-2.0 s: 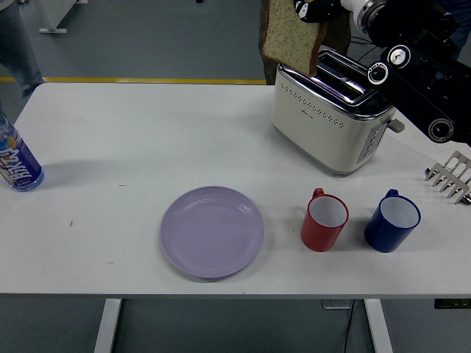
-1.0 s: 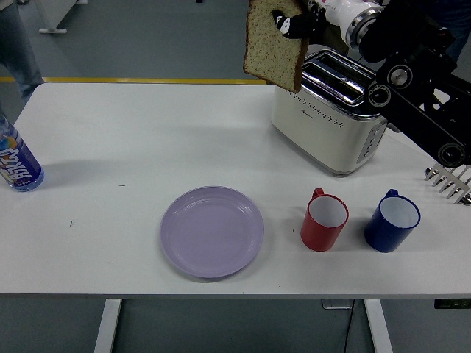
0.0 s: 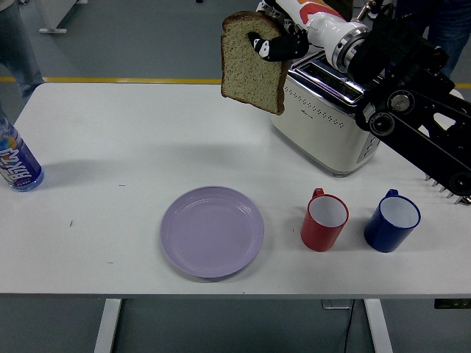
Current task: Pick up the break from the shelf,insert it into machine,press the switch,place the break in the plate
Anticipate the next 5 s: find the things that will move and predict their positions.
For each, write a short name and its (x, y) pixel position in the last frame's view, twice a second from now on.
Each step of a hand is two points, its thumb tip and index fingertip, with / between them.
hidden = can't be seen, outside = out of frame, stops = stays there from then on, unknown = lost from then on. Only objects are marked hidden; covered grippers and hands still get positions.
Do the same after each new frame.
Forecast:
slice of bread: (255, 63) (246, 74) (238, 89) (228, 111) (217, 139) (209, 162) (202, 177) (195, 189) (193, 199) (192, 209) (193, 215)
five-fingered robot hand: (249, 35)/(256, 32) (240, 46)/(247, 44) (231, 61)/(237, 57) (221, 83)/(227, 77) (210, 111)/(215, 103) (202, 135)/(207, 126) (195, 149)/(200, 141) (190, 161)/(195, 153) (187, 172)/(192, 164) (188, 182)/(194, 174) (190, 188)/(196, 181)

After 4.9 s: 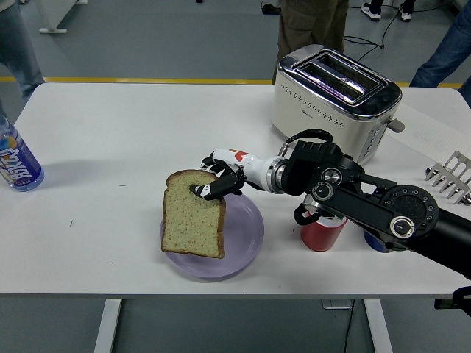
slice of bread: (194, 214) (193, 218) (191, 218) (191, 221) (192, 222) (194, 224) (196, 230) (193, 229) (191, 230) (193, 229) (180, 229)
purple plate: (212, 232) (212, 232) (212, 232) (210, 233) (209, 234) (208, 234) (205, 237) (203, 238) (202, 239) (202, 239) (187, 243)
five-fingered robot hand: (190, 188)/(196, 180) (189, 192)/(195, 184) (188, 192)/(194, 184) (190, 195)/(196, 188) (192, 196)/(197, 189) (196, 199)/(200, 192) (196, 205)/(200, 197) (192, 204)/(197, 196) (190, 204)/(194, 196) (189, 204)/(192, 196) (189, 204)/(186, 193)

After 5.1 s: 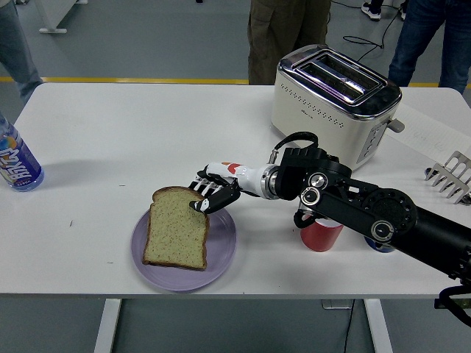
five-fingered robot hand: (189, 204)/(185, 193) (187, 202)/(183, 187) (185, 189)/(179, 171) (178, 158)/(175, 133) (184, 98)/(182, 73) (230, 51)/(225, 29) (319, 22)/(312, 1) (406, 31)/(398, 15) (468, 59)/(461, 40) outside outside

